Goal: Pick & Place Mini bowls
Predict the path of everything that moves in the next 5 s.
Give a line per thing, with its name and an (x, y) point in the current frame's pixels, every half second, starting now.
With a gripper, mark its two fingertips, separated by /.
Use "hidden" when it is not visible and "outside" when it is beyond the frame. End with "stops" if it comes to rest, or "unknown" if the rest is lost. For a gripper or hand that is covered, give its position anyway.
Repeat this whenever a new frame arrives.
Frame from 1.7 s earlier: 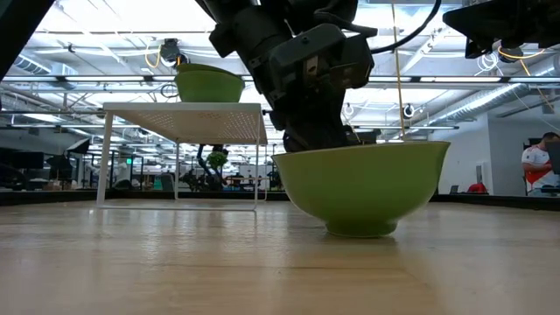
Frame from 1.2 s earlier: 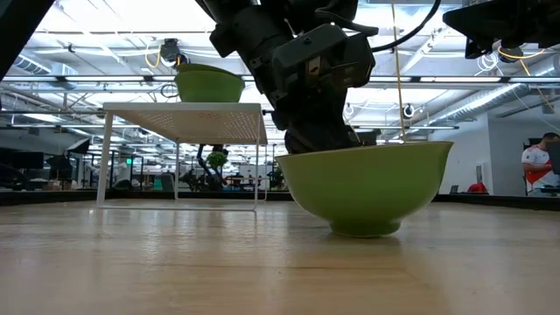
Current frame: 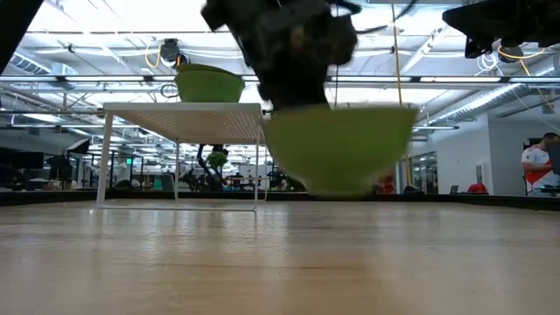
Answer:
green mini bowl: (339, 149) (273, 98) (206, 48) (156, 7) (175, 5) (195, 3) (212, 7) (220, 38) (222, 52) (222, 60) (222, 66)
robot's left gripper: (336, 150)/(337, 149) (275, 61)/(275, 60) (216, 20)/(216, 18) (149, 34)/(149, 33) (136, 23)/(136, 22) (146, 39)/(147, 38) (202, 17)/(203, 16) (203, 52)/(204, 52) (206, 62)/(206, 62) (207, 72)/(207, 71) (201, 88)/(202, 88)

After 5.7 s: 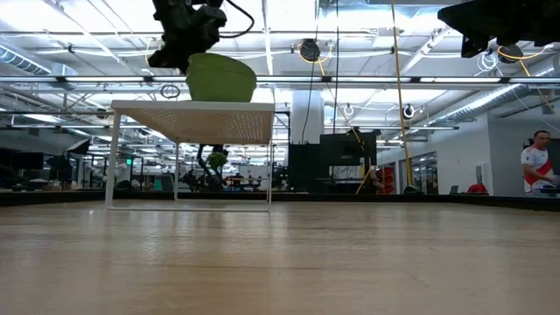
robot's left gripper: (199, 87)/(203, 84) (204, 54)/(207, 50) outside (146, 5)/outside (143, 25)/(139, 19) (137, 58)/(132, 53) (137, 57)/(132, 52) (137, 63)/(132, 60) stops
robot's right gripper: (440, 14)/(440, 14) (440, 14)/(440, 14) (440, 14)/(440, 14) (440, 13)/(440, 13) (440, 14)/(440, 14) (439, 21)/(439, 21) (445, 54)/(445, 54) (460, 60)/(460, 60) (459, 66)/(459, 66) stops

